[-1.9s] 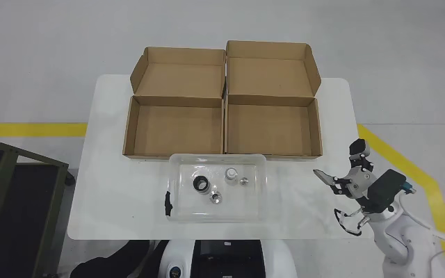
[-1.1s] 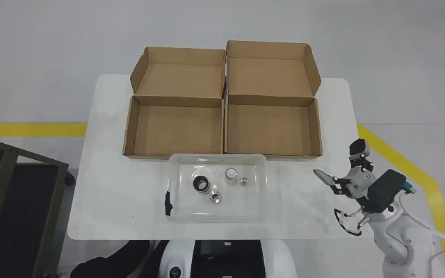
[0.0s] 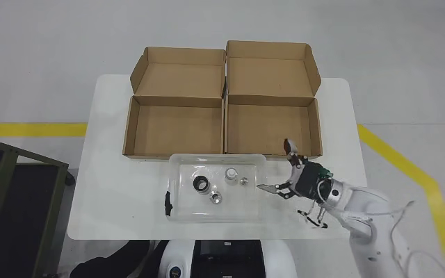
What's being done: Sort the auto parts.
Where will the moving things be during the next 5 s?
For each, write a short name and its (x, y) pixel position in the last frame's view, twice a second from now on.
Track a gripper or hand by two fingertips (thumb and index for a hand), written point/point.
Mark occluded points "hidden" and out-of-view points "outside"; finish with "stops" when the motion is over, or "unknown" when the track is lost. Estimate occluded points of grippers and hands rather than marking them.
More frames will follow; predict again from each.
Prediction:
white spray bottle: (232, 175) (232, 175) (232, 175) (231, 175) (231, 175) (231, 175) (226, 176) (227, 162) (259, 128) (295, 110) (287, 116)
robot's right gripper: (257, 188)/(280, 141) (237, 200)/(252, 151) (229, 204)/(238, 155) (227, 207)/(233, 160) (225, 197)/(229, 163) (225, 182)/(227, 168) (220, 184)/(222, 169) (215, 174)/(218, 155) (259, 132)/(264, 112) (301, 112)/(307, 90) (278, 127)/(284, 105)

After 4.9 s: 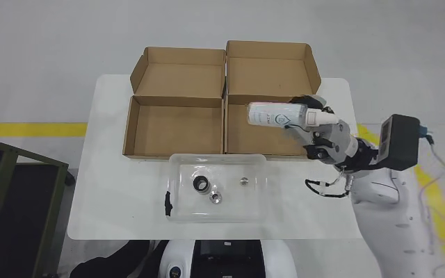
white spray bottle: (291, 115) (273, 118) (255, 120) (249, 123) (246, 125) stops
robot's right gripper: (287, 124)/(294, 101) (257, 129)/(263, 112) (247, 124)/(255, 111) (246, 121)/(254, 110) (239, 125)/(247, 115) (237, 126)/(244, 116) (232, 134)/(247, 113) (229, 145)/(253, 105) (226, 197)/(238, 147) (236, 208)/(242, 161) (240, 204)/(245, 160)

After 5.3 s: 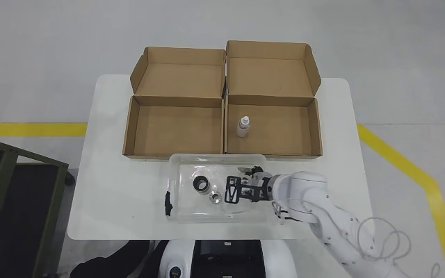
small amber bottle with silver cap: (244, 181) (244, 181) (239, 181) (223, 174) (218, 150) (238, 119) (268, 97) (258, 104) (256, 113) (266, 118) (273, 124)
robot's right gripper: (240, 195)/(243, 166) (241, 188)/(243, 168) (237, 182)/(237, 178) (224, 178)/(225, 174) (213, 155)/(215, 149) (241, 117)/(245, 111) (268, 99)/(273, 93) (258, 107)/(262, 102) (256, 115)/(258, 110) (265, 117)/(267, 114) (271, 125)/(273, 122)

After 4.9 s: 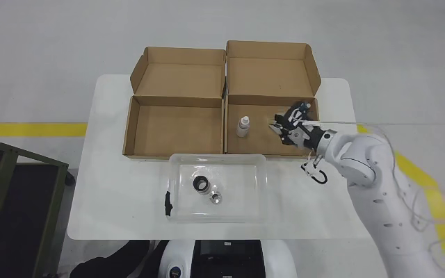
small amber bottle with silver cap: (274, 122) (268, 131) (265, 135) (265, 140) (264, 145) stops
robot's right gripper: (270, 124)/(273, 121) (264, 132)/(266, 130) (260, 135)/(262, 132) (255, 136)/(260, 128) (252, 134)/(261, 121) (252, 150)/(262, 130) (233, 191)/(240, 163) (222, 205)/(225, 176) (218, 210)/(219, 183) (216, 210)/(216, 186) (213, 208)/(213, 186)

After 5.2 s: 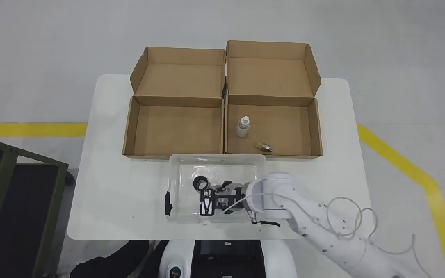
silver metal fitting: (216, 197) (213, 198) (209, 192) (215, 171) (228, 151) (247, 140) (259, 134) (245, 141) (220, 158) (207, 154) (194, 145)
robot's right gripper: (213, 206)/(213, 188) (211, 205)/(211, 191) (206, 203)/(206, 187) (204, 178)/(208, 161) (219, 157)/(225, 138) (238, 147)/(245, 126) (249, 141)/(257, 120) (235, 149)/(241, 129) (212, 166)/(215, 147) (200, 161)/(203, 146) (187, 153)/(190, 139)

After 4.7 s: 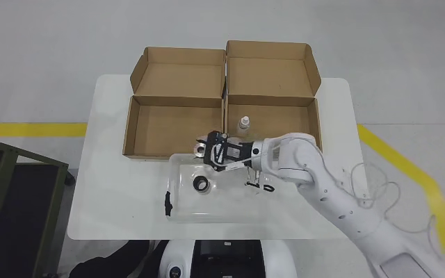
silver metal fitting: (201, 149) (190, 142) hidden hidden (186, 140) hidden hidden hidden hidden (186, 140) (186, 140)
white handheld controller: hidden (44, 277) (48, 271) (57, 267) (62, 267) (42, 274) hidden hidden hidden hidden hidden
human hand: outside outside (34, 276)/(64, 268) (43, 271)/(72, 263) (49, 271)/(77, 262) outside outside outside outside outside outside
robot's right gripper: (195, 158)/(198, 143) (183, 149)/(187, 135) (175, 145)/(178, 132) (173, 141)/(177, 129) (176, 144)/(182, 128) (167, 151)/(179, 111) (164, 172)/(172, 123) (188, 204)/(189, 153) (198, 206)/(199, 160) (200, 204)/(201, 164) (197, 199)/(198, 169)

